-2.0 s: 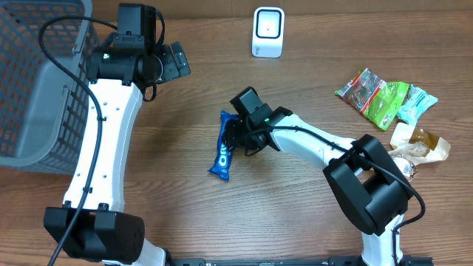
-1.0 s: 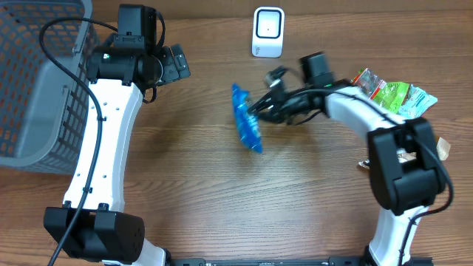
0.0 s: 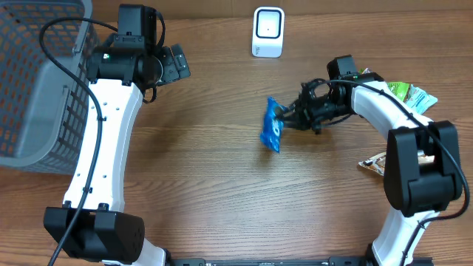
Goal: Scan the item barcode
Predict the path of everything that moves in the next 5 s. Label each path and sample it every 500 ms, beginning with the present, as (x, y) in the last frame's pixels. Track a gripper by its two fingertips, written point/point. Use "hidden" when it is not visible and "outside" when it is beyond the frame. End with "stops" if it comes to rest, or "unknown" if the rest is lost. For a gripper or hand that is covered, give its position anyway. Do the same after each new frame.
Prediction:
blue Oreo pack: (273, 125) (298, 142) (299, 150) (297, 153) (297, 153) (297, 153) (298, 153) (300, 146) (303, 140) (311, 145) (310, 145)
robot's right gripper: (279, 124)/(279, 125) (314, 135)/(315, 135) (285, 152)/(301, 144) (287, 136)/(324, 129) (311, 147)/(329, 151) (302, 161)/(315, 164) (305, 170)/(305, 170) (325, 152)/(326, 152) (315, 152)/(317, 151) (288, 159)/(301, 153) (311, 139)/(345, 145)

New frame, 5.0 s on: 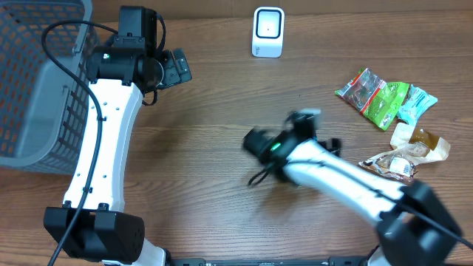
blue Oreo pack: (310, 145) (310, 145) (310, 145) (316, 148) (321, 138) (317, 134) (290, 149) (290, 151) (286, 156) stops
robot's right gripper: (311, 139)/(345, 145) (320, 150)/(342, 156) (308, 164)/(321, 169) (313, 167)/(314, 167) (336, 160)/(337, 160) (330, 159)/(332, 159) (305, 163)/(312, 159) (293, 168)/(315, 159) (274, 152)/(292, 139) (270, 154)/(283, 139) (271, 151)/(283, 138)

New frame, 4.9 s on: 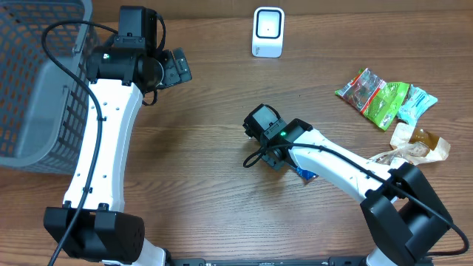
blue Oreo pack: (286, 155) (287, 155) (291, 156) (290, 158) (289, 159) (289, 160) (288, 161) (278, 164) (238, 177) stops
robot's right gripper: (272, 152)/(284, 139) (275, 150)/(283, 140) (279, 147)/(286, 139) (279, 144)/(279, 144) (275, 137)/(275, 137) (269, 169)/(291, 145) (278, 162)/(287, 152) (277, 170)/(281, 165) (251, 157)/(255, 154) (256, 159)/(263, 156) (250, 189)/(262, 181)

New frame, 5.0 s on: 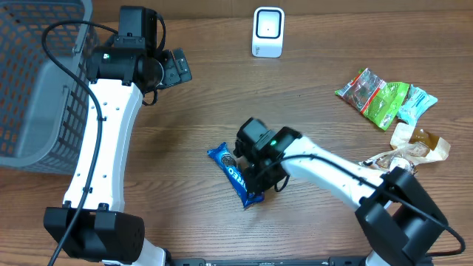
blue Oreo pack: (236, 175) (235, 175) (235, 174) (225, 173) (233, 153) (243, 150) (265, 134) (271, 130) stops
robot's right gripper: (250, 189)/(262, 181) (246, 193)/(259, 184) (252, 197)/(255, 195) (235, 198)/(236, 198) (251, 158)/(251, 158) (256, 159)/(256, 159) (282, 125)/(290, 143) (273, 133)/(289, 142) (272, 123)/(289, 118) (254, 137)/(269, 128) (266, 134)/(280, 126)

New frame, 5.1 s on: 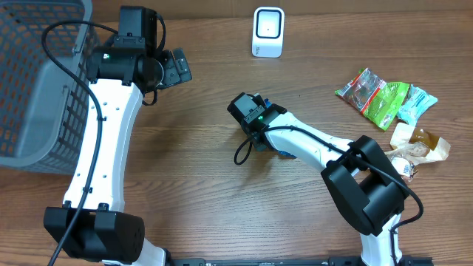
blue Oreo pack: (273, 129) (274, 130) (262, 119) (277, 96) (281, 75) (281, 53) (280, 44) (276, 36) (275, 31) (278, 27) (281, 26)
robot's right gripper: (267, 134)/(279, 126) (274, 133)/(275, 132) (260, 116)/(261, 115) (277, 90)/(277, 90) (281, 68)/(281, 69) (280, 57)/(281, 57) (273, 34)/(274, 34) (280, 30)/(281, 29) (275, 36)/(276, 35) (280, 29)/(281, 29) (282, 25)/(282, 24)

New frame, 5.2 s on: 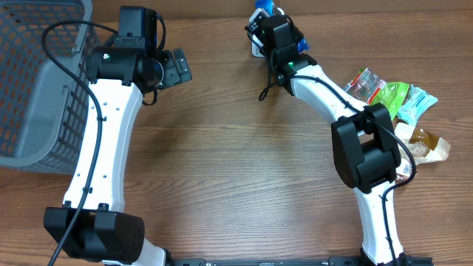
blue Oreo pack: (282, 27) (337, 63) (392, 100) (390, 124) (380, 136) stops
beige and brown snack bag: (408, 154) (407, 154) (407, 154) (409, 161) (411, 166) stops
robot's left gripper: (143, 85)/(180, 71) (143, 85)/(180, 71) (143, 85)/(180, 71) (143, 85)/(180, 71) (143, 85)/(180, 71) (150, 98)/(191, 88) (141, 115)/(192, 111) (146, 113)/(195, 110) (150, 111)/(199, 108) stops
robot's right gripper: (281, 30)/(282, 29) (308, 28)/(309, 27) (409, 80)/(410, 80) (393, 100)/(416, 117) (377, 84)/(402, 98) (391, 89)/(426, 104) (394, 98)/(439, 116) (382, 96)/(425, 113) (380, 77)/(423, 92) (377, 107)/(420, 112) (358, 140)/(396, 139)

